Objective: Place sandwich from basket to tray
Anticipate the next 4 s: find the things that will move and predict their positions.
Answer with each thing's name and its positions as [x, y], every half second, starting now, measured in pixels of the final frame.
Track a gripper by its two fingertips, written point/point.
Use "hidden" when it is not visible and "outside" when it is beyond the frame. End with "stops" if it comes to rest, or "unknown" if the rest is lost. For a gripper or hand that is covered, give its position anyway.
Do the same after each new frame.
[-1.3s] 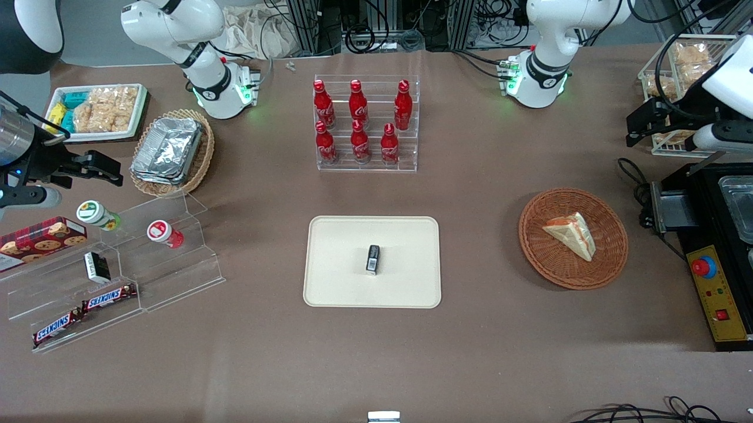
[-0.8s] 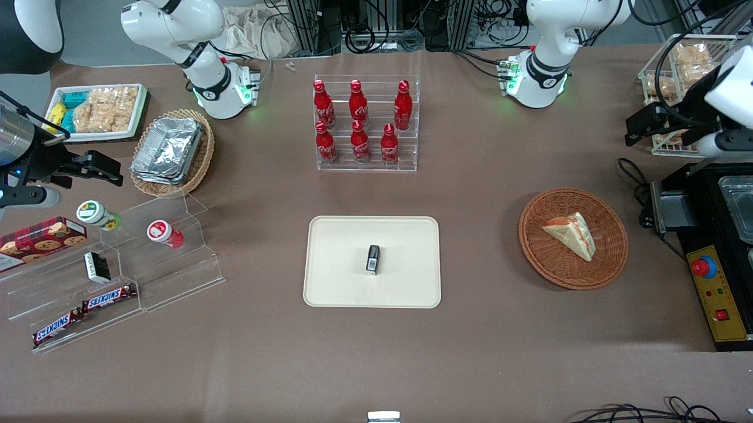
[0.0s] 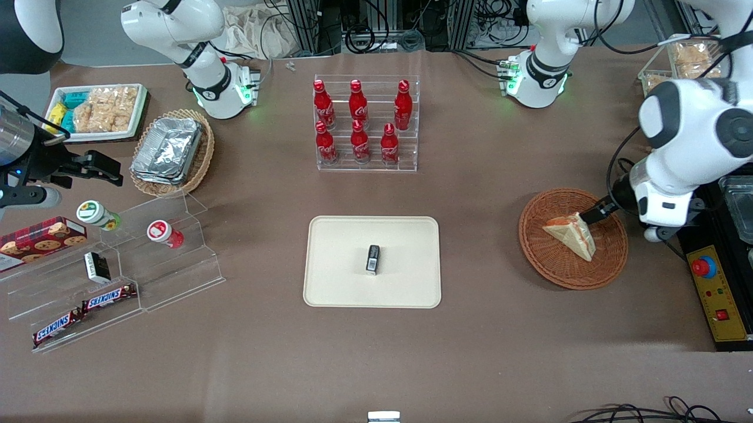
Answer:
wrapped triangular sandwich: [572, 234] [572, 234] [573, 231] [580, 214] [541, 203] [451, 225] [429, 247] [423, 256] [425, 256]
gripper: [588, 223]/[614, 202] [571, 238]/[591, 217] [567, 245]/[580, 229] [584, 216]/[592, 208] [536, 196]/[544, 193] [438, 216]/[444, 216] [417, 248]/[423, 248] [417, 252]/[434, 254] [414, 255]/[449, 257]

